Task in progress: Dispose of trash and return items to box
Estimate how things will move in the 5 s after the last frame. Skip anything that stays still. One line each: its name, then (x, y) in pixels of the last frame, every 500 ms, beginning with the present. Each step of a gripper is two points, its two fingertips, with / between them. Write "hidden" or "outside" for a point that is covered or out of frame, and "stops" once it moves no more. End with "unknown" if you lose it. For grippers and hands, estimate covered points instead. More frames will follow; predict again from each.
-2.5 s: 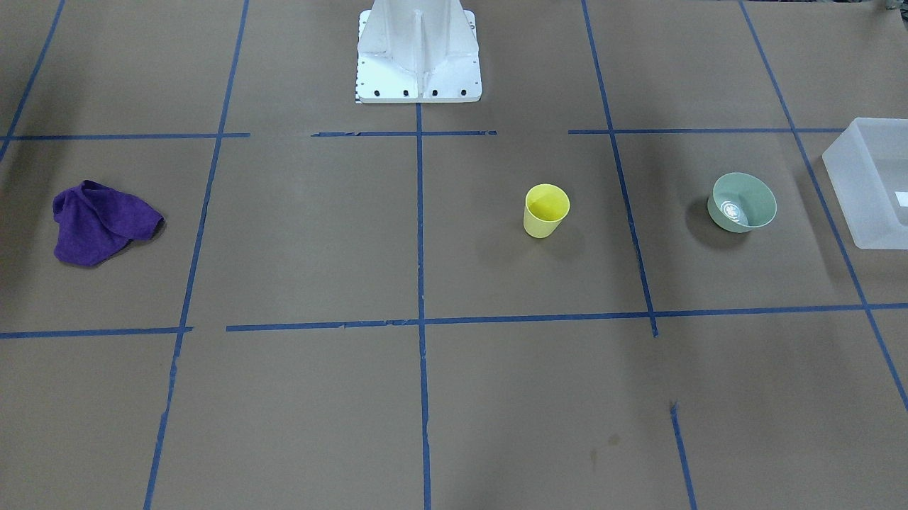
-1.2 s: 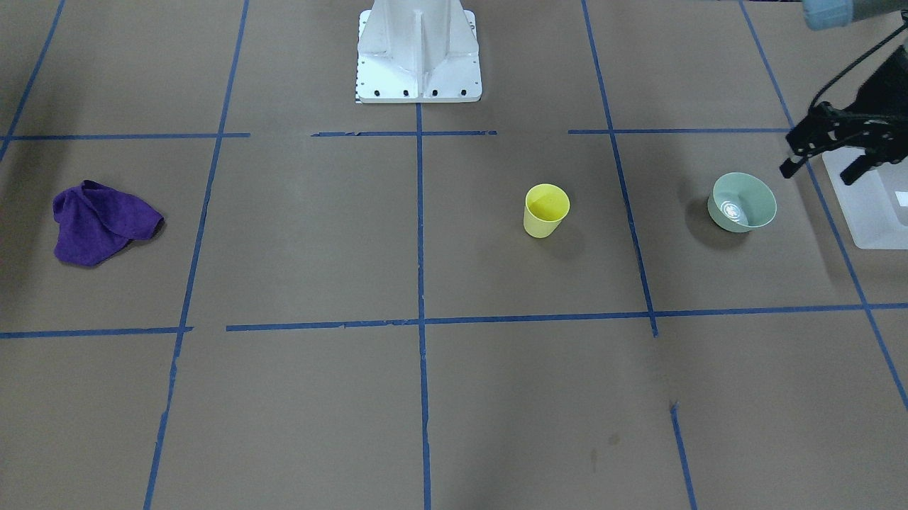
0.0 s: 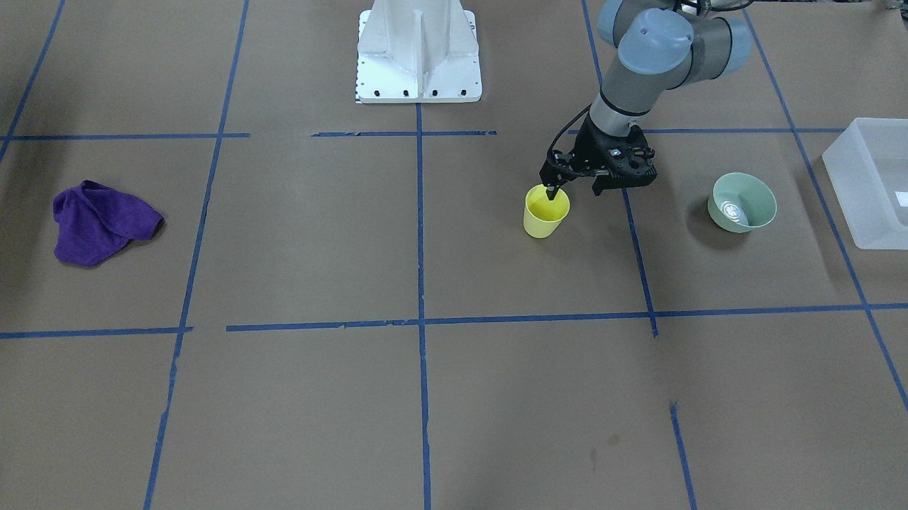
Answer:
yellow cup: (546, 210) (557, 207) (568, 204) (579, 201) (661, 210) (743, 220) (841, 237) (902, 251) hidden hidden (907, 180)
purple cloth: (101, 222) (101, 222) (101, 222) (101, 222) (101, 222) (101, 222) (99, 223) (86, 212) (63, 184) (37, 153) (5, 127)
robot's left gripper: (594, 193)/(552, 197) (577, 201)/(543, 205) (558, 202)/(556, 202) (596, 200)/(594, 200) (667, 207)/(664, 207) (754, 217)/(751, 217) (879, 239)/(876, 239) outside outside outside outside
robot's right gripper: outside outside outside outside (51, 208)/outside (98, 201)/(46, 206) (95, 201)/(59, 203) (79, 200)/(77, 200) (52, 162)/(49, 162) (32, 111)/(29, 111) outside

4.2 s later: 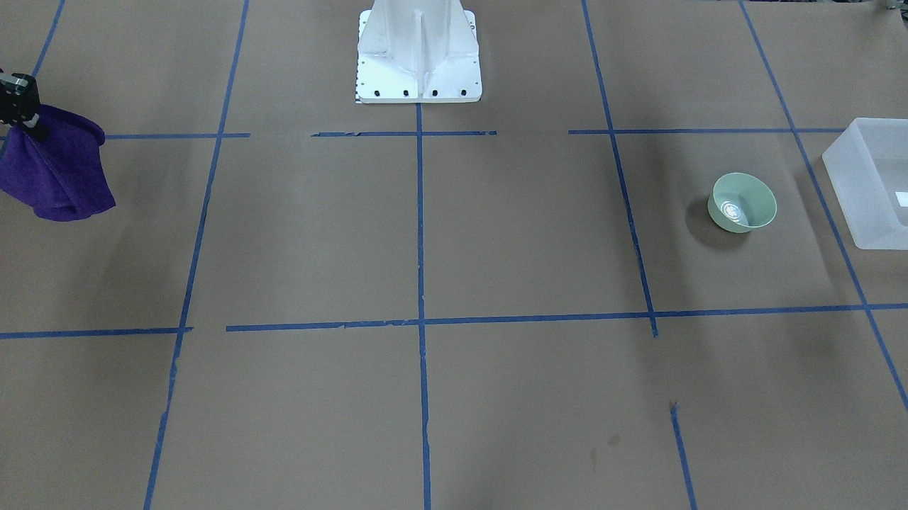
purple cloth: (54, 166) (22, 141) (1, 125) hidden hidden hidden hidden hidden hidden hidden hidden
robot's left gripper: outside outside outside outside outside outside/(901, 173) outside outside outside/(874, 194) (856, 214)/(806, 204) (802, 213)/(759, 202)
robot's right gripper: (46, 138)/(43, 138) (6, 97)/(3, 97) outside outside outside outside outside outside outside outside outside

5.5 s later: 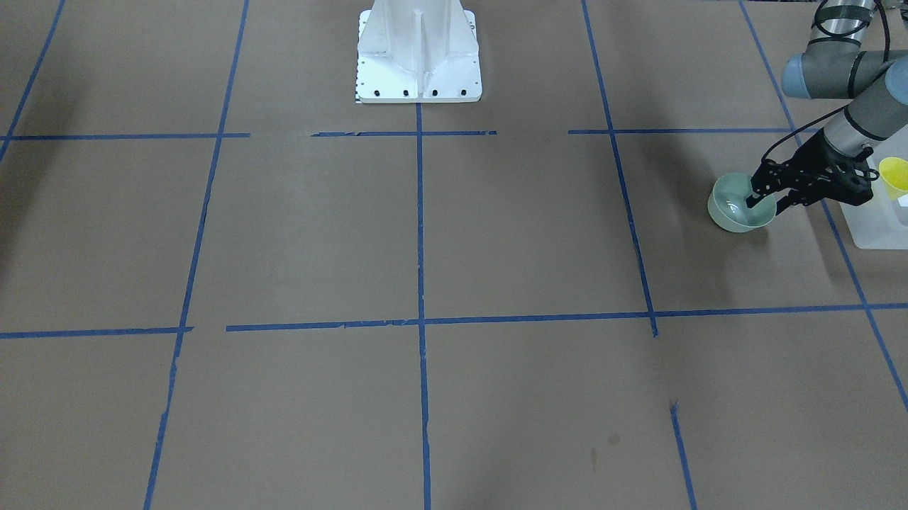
pale green bowl: (742, 203) (735, 193) (734, 174) (752, 166) (814, 184) hidden hidden hidden hidden hidden hidden
robot's left gripper: (774, 211)/(746, 204) (757, 208)/(755, 208) (743, 183)/(742, 182) (764, 175)/(763, 175) (862, 194)/(861, 194) outside outside outside outside outside outside

